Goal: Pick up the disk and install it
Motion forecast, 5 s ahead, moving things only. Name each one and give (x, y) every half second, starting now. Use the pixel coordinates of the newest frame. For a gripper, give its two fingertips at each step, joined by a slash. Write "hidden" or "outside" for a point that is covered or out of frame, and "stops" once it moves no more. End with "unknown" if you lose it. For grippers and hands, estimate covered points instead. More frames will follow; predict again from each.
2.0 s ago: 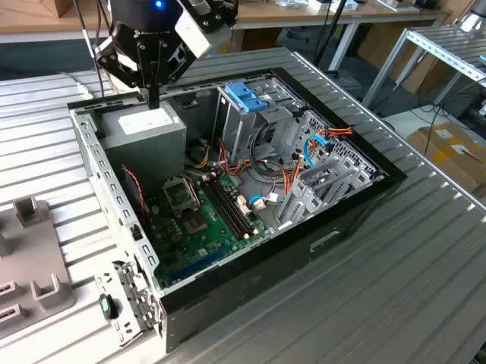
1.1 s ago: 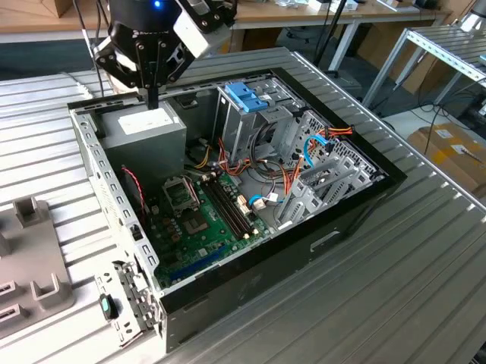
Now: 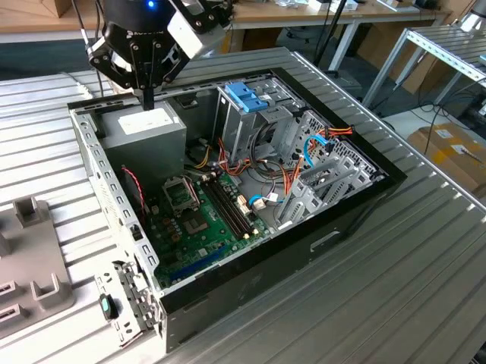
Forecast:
gripper: (151, 111)/(151, 111) (149, 111)/(149, 111) (148, 111)/(147, 111) (145, 112)/(144, 112) (144, 112)/(144, 112) (144, 112)/(144, 112) (142, 112)/(142, 112) (138, 113)/(138, 113) (133, 114)/(133, 115) (127, 116)/(127, 116) (123, 117)/(122, 117)

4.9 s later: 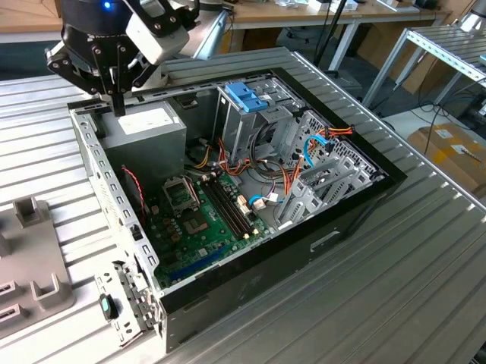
gripper: (123, 117)/(123, 117) (117, 118)/(117, 118) (112, 119)/(112, 119) (103, 121)/(102, 121) (92, 124)/(91, 124) (85, 125)/(85, 125) (78, 127)/(77, 127) (67, 129)/(67, 129) stops

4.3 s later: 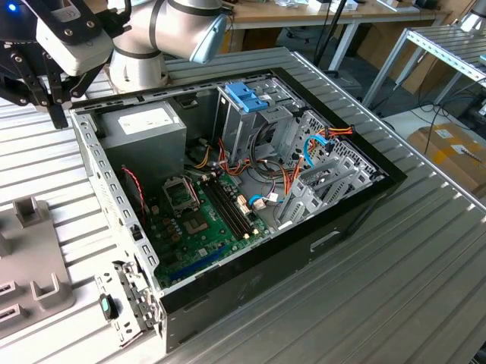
gripper: (66, 129)/(66, 130) (66, 130)/(65, 130) (58, 131)/(58, 131) (46, 134)/(46, 134) (35, 137)/(34, 137) (23, 139)/(22, 139) (10, 142)/(9, 142) (2, 144)/(1, 144) stops

